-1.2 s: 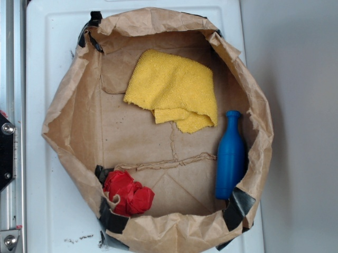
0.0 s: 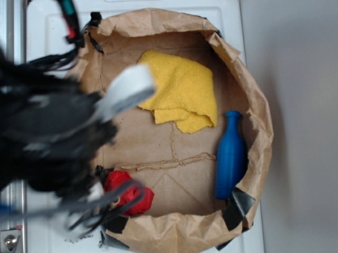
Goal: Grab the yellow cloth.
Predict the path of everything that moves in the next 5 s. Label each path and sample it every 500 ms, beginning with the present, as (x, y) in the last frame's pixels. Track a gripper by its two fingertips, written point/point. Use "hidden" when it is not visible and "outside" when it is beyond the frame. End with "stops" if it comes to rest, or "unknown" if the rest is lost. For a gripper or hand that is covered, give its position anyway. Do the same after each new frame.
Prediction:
black robot gripper: (79, 192)/(55, 119) (133, 136)/(110, 66) (153, 126)/(129, 61) (162, 124)/(139, 62) (175, 116)/(154, 63) (190, 108)/(169, 61) (201, 104)/(180, 59) (202, 102)/(183, 59) (203, 101)/(184, 58) (199, 103)/(179, 60) (194, 102)/(175, 60)

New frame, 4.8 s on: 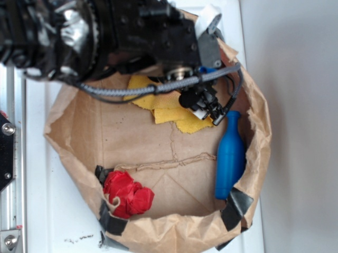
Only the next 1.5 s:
black robot gripper: (194, 105)/(174, 62) (194, 99)/(176, 59) (192, 98)/(178, 64) (191, 95)/(181, 71)

